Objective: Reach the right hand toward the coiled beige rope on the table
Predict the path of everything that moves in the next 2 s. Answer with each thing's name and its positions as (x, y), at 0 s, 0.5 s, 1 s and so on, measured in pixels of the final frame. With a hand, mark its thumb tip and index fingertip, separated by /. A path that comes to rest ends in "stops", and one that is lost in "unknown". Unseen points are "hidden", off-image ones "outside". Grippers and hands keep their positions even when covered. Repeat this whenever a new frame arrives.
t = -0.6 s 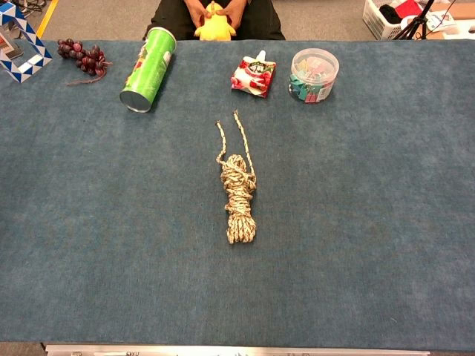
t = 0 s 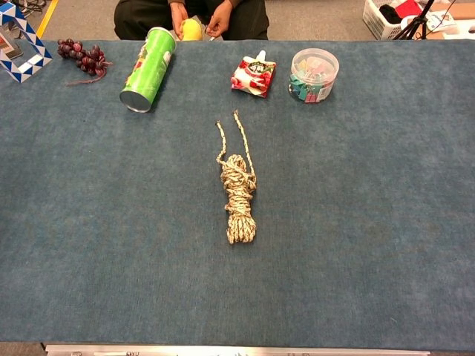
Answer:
yellow toy: (191, 30) (110, 2) hidden hidden hidden
white and black robot hand: outside outside (362, 125)/(302, 89) (330, 132)/(260, 93) (327, 133)/(252, 90)
human hand on the left: (186, 20)/(181, 38) (178, 23)/(169, 37) (212, 25)/(211, 36) (224, 25)/(224, 37) (235, 29)/(232, 40)
human hand on the right: (208, 30)/(212, 36) (203, 26)/(207, 34) (209, 21)/(215, 29) (220, 19)/(226, 28) (235, 25)/(237, 30)

